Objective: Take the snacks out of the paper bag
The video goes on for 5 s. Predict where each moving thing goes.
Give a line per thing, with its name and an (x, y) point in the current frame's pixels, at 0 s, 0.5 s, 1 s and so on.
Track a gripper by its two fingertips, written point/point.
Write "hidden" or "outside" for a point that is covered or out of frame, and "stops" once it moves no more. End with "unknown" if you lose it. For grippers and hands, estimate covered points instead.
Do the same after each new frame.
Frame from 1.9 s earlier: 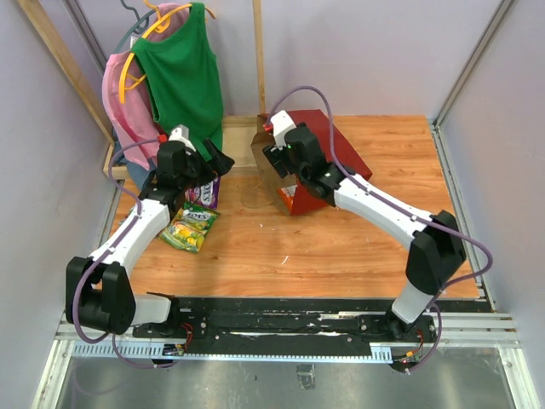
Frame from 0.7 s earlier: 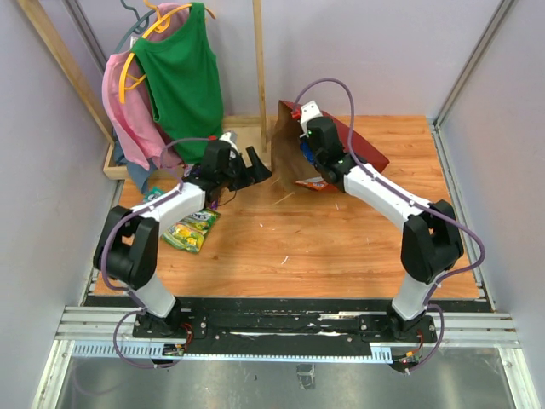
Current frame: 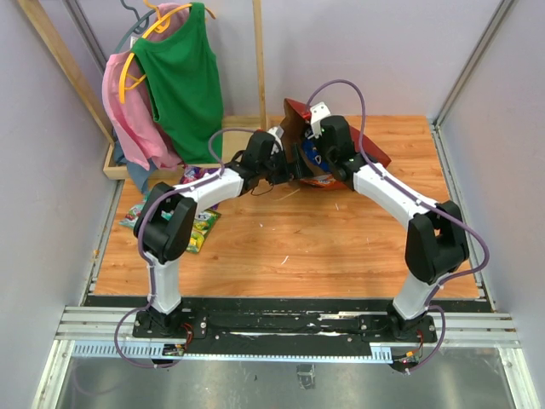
red paper bag: (325, 149) (322, 152) (328, 154) (334, 156) (332, 151) (320, 144) (315, 145) stops
blue Doritos bag: (320, 153) (320, 153) (326, 155) (332, 157) (325, 149) (309, 140) stops
robot's left gripper: (292, 179)/(312, 174) (282, 149)/(295, 146) (306, 179)/(315, 175) (329, 161)/(338, 157) (329, 156)/(338, 151) (339, 155)/(348, 149) (334, 161)/(344, 155) (317, 165)/(331, 161) (300, 165)/(320, 162) (286, 167)/(302, 159) (285, 185)/(295, 173)
robot's right gripper: (330, 144)/(330, 144) (329, 143)/(329, 142) (329, 144)/(330, 143) (330, 144)/(331, 144) (323, 135)/(323, 135) (312, 125)/(313, 124) (321, 139)/(333, 123) (322, 133)/(344, 115) (322, 129)/(345, 112) stops

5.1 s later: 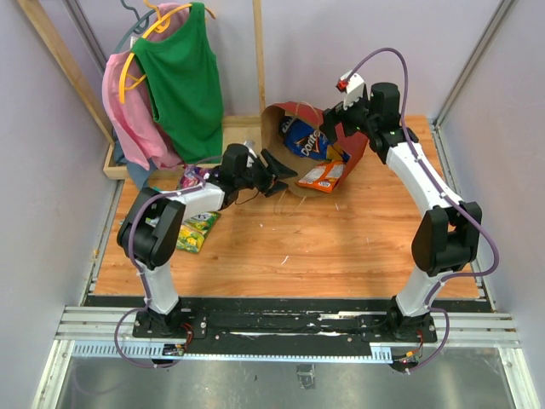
robot's left gripper: (288, 186)/(297, 174) (312, 187)/(317, 179) (308, 192)/(313, 185) (297, 185)/(305, 178) (250, 116)/(270, 112) (217, 123)/(238, 119) (216, 125)/(236, 121) (215, 123)/(235, 119) (215, 123)/(234, 119) (214, 125)/(233, 120) (214, 128)/(234, 123)
robot's right gripper: (320, 127)/(343, 110) (320, 128)/(343, 111) (321, 127)/(343, 110) (325, 132)/(351, 116) (316, 153)/(348, 149) (275, 200)/(288, 177) (294, 205)/(299, 189) (305, 194)/(310, 181) (309, 194)/(314, 183) (316, 190)/(316, 189) (302, 184)/(302, 183)

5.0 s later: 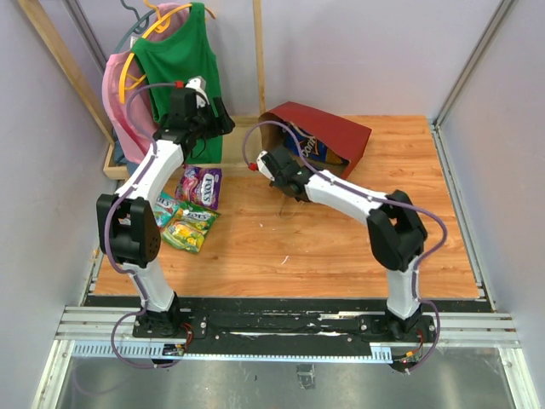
red paper bag: (313, 147) (314, 142) (313, 138) stops
orange Fox's candy packet: hidden (289, 188) (337, 150) (397, 128) (407, 131) (403, 141) (401, 153) (399, 163) (398, 167) (396, 163) (393, 158)
blue Doritos bag: (311, 145) (312, 140) (316, 135) stops
robot's left gripper: (214, 128)/(234, 123) (211, 127)/(230, 122) (212, 128)/(230, 123) (214, 128)/(232, 122) (213, 126)/(232, 121) (214, 127)/(232, 122) (214, 127)/(233, 121) (215, 127)/(233, 121) (212, 125)/(231, 120) (222, 123)/(242, 119) (247, 124)/(268, 124)
robot's right gripper: (300, 183)/(301, 182) (292, 183)/(293, 182) (355, 147)/(356, 146) (417, 121)/(417, 121) (426, 133)/(426, 134) (406, 139)/(406, 139) (397, 151)/(398, 152) (410, 172)/(411, 173) (410, 181)/(410, 181) (408, 177)/(408, 177) (402, 157)/(401, 175)

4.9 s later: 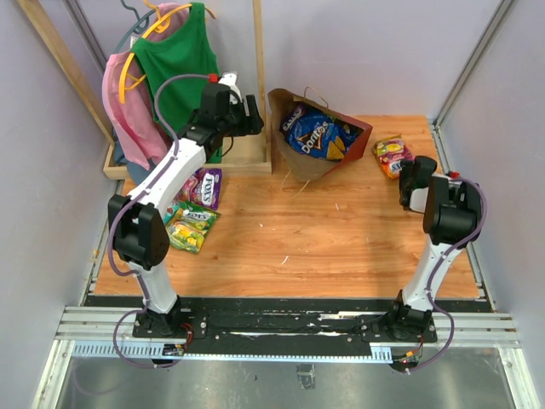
red paper bag: (315, 135) (316, 134) (317, 134) (317, 133) (317, 133) (317, 131) (316, 131) (315, 128) (320, 120) (325, 113) (326, 110)
blue Doritos bag: (318, 133) (320, 133) (321, 134) (321, 134) (321, 134) (322, 132) (321, 132) (317, 130) (313, 121) (292, 107) (277, 115)
robot's left gripper: (243, 124)/(263, 123) (286, 129)/(306, 135) (303, 145)/(321, 151) (311, 149)/(324, 151) (316, 145)/(333, 149) (316, 142)/(336, 147) (323, 139)/(323, 139) (306, 135)/(306, 135) (296, 112)/(296, 112) (287, 97)/(287, 97) (263, 90)/(263, 90)
robot's right gripper: (404, 161)/(403, 173) (399, 163)/(398, 188) (401, 160)/(404, 185) (403, 162)/(408, 187) (403, 165)/(409, 189) (403, 165)/(410, 189) (399, 166)/(407, 190) (398, 166)/(406, 190) (396, 167)/(405, 191) (391, 166)/(402, 189) (392, 160)/(407, 182)

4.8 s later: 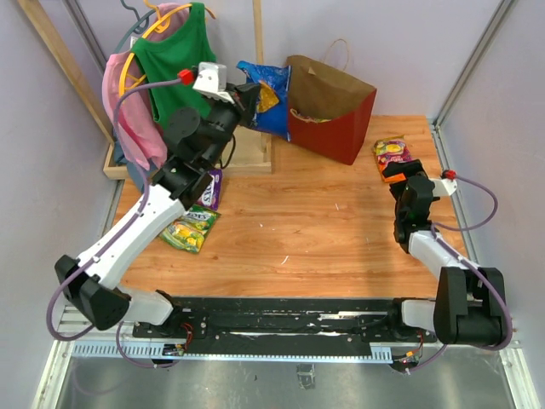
blue Doritos bag: (265, 100) (301, 144) (302, 172) (279, 189) (255, 206) (254, 207) (253, 207) (256, 206) (260, 204) stops
robot's left gripper: (260, 84)/(260, 84) (292, 126)/(292, 126) (300, 164)/(300, 164) (279, 158)/(280, 158) (255, 210)/(256, 210) (240, 192)/(265, 193) (268, 190)/(287, 193) (276, 189)/(276, 189) (282, 199)/(287, 200) (275, 188)/(290, 191) (267, 193)/(270, 193)
robot's right gripper: (391, 162)/(405, 184) (402, 156)/(420, 179) (411, 157)/(430, 181) (402, 160)/(422, 183) (399, 157)/(419, 180) (393, 154)/(416, 175) (391, 156)/(415, 175) (392, 155)/(417, 174) (392, 155)/(417, 174) (390, 154)/(415, 172) (387, 153)/(413, 171)

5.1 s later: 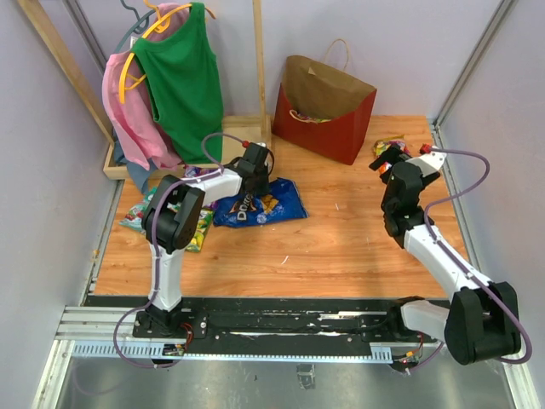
red paper bag: (325, 109) (325, 109) (325, 109) (324, 111) (321, 114) (319, 119) (318, 122) (318, 125) (318, 132) (320, 150) (322, 152)
robot's left gripper: (263, 190)/(266, 190) (252, 163)/(270, 162) (239, 168)/(260, 167) (234, 164)/(255, 162) (235, 155)/(256, 153) (239, 133)/(260, 131) (240, 132)/(261, 131) (248, 123)/(270, 122) (255, 117)/(277, 117) (261, 134)/(282, 137) (256, 107)/(281, 115)
robot's right gripper: (384, 152)/(411, 169) (367, 124)/(396, 137) (344, 98)/(372, 103) (337, 90)/(359, 91) (343, 110)/(362, 111) (344, 126)/(363, 127) (348, 140)/(365, 141) (348, 147)/(364, 149) (344, 165)/(360, 165) (347, 193)/(365, 194) (350, 189)/(369, 193)

